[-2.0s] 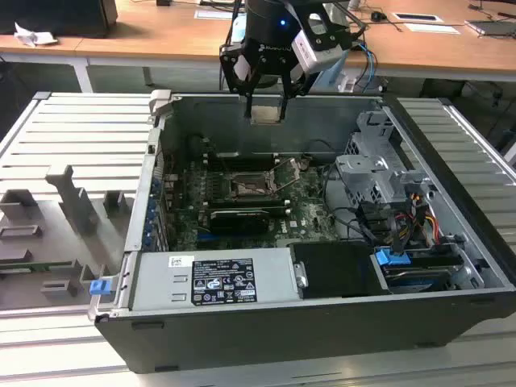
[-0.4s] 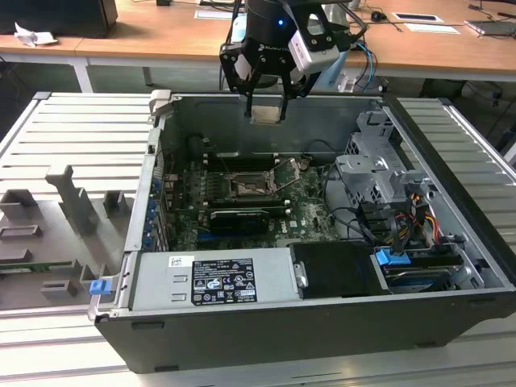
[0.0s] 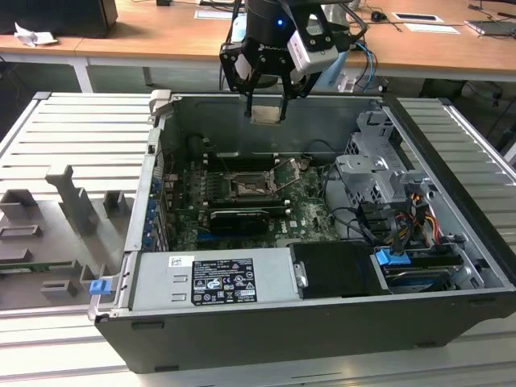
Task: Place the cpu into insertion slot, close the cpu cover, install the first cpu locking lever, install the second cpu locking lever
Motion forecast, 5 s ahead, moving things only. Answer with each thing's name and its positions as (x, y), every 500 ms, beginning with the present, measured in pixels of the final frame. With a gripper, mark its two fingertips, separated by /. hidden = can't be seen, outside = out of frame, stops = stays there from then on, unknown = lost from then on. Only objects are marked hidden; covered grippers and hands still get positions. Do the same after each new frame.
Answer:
square silver CPU: (265, 115) (265, 115) (265, 116) (265, 116) (265, 118) (265, 120) (265, 122) (265, 123) stops
gripper: (279, 120)/(251, 118) (279, 121)/(251, 118) (280, 121)/(251, 118) (280, 122)/(252, 118) (279, 125)/(251, 121) (279, 127)/(251, 123) (280, 129)/(253, 123) (280, 131)/(254, 123) (281, 133)/(256, 124) stops

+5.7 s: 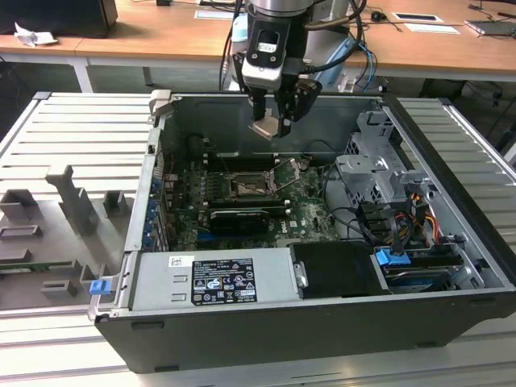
square silver CPU: (267, 127) (266, 129) (265, 130) (264, 131) (263, 132) (262, 133) (262, 134) (262, 135) (262, 137) (262, 139) (262, 143)
gripper: (281, 138)/(260, 125) (280, 140)/(260, 127) (280, 140)/(260, 127) (278, 142)/(259, 128) (276, 144)/(257, 130) (275, 144)/(256, 131) (275, 145)/(257, 131) (275, 147)/(258, 132) (274, 149)/(258, 134) (273, 152)/(260, 136) (273, 154)/(261, 138)

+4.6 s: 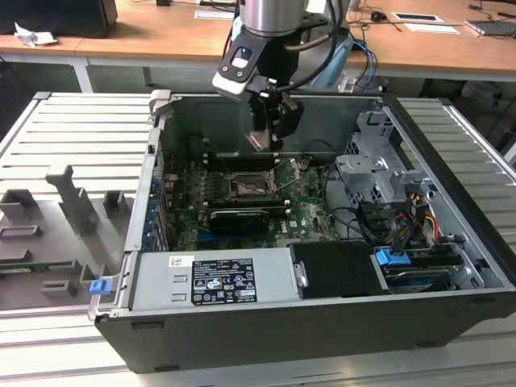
square silver CPU: (262, 139) (262, 144) (263, 148) (263, 152) (261, 157) (258, 162) (256, 167) (254, 172) (253, 172) (253, 175) (251, 180)
gripper: (273, 152)/(260, 136) (273, 155)/(261, 138) (271, 159)/(263, 142) (270, 163)/(264, 146) (269, 169)/(264, 151) (266, 175)/(262, 157) (261, 180)/(258, 162) (258, 185)/(255, 168) (257, 186)/(254, 169) (256, 187)/(253, 170) (253, 190)/(250, 174)

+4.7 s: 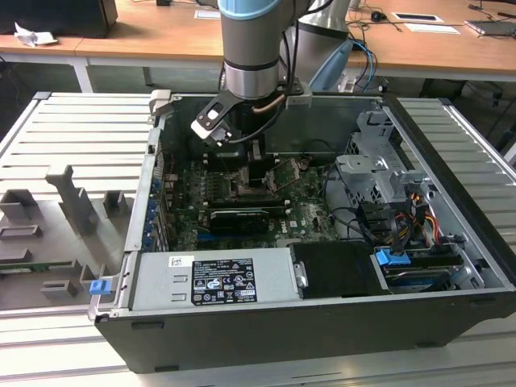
gripper: (255, 188)/(252, 172) (253, 191)/(250, 174) (252, 192)/(250, 176) (252, 193)/(250, 176) (252, 194)/(250, 178) (252, 195)/(251, 179) (252, 196)/(251, 179) (252, 197)/(251, 178) (253, 194)/(251, 175) (252, 190)/(251, 178) (252, 184)/(252, 184)

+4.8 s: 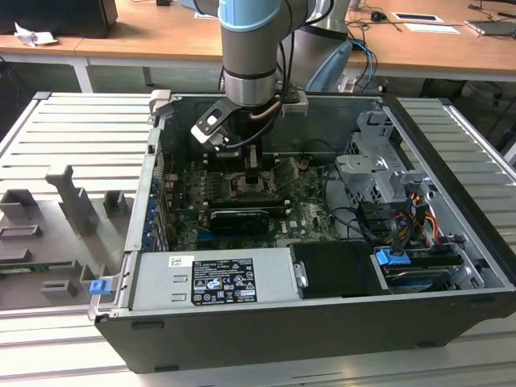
gripper: (252, 187)/(252, 182) (252, 184)/(252, 184) (252, 183)/(252, 183) (252, 182)/(252, 182) (254, 180)/(254, 180) (255, 176)/(255, 176) (256, 173)/(256, 173) (257, 168)/(257, 168) (262, 168)/(262, 167) (264, 165)/(264, 165) (270, 165)/(270, 165)

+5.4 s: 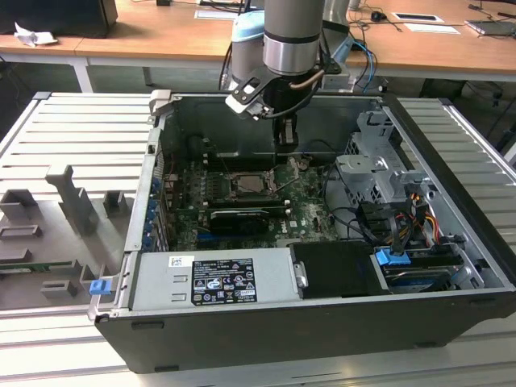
gripper: (279, 165)/(279, 165) (286, 165)/(286, 165) (291, 165)/(291, 165) (294, 166)/(294, 166) (299, 166)/(299, 165) (302, 165)/(302, 165) (304, 166)/(304, 166) (307, 167)/(307, 167) (301, 169)/(301, 169) (297, 169)/(297, 169) (295, 169)/(295, 169)

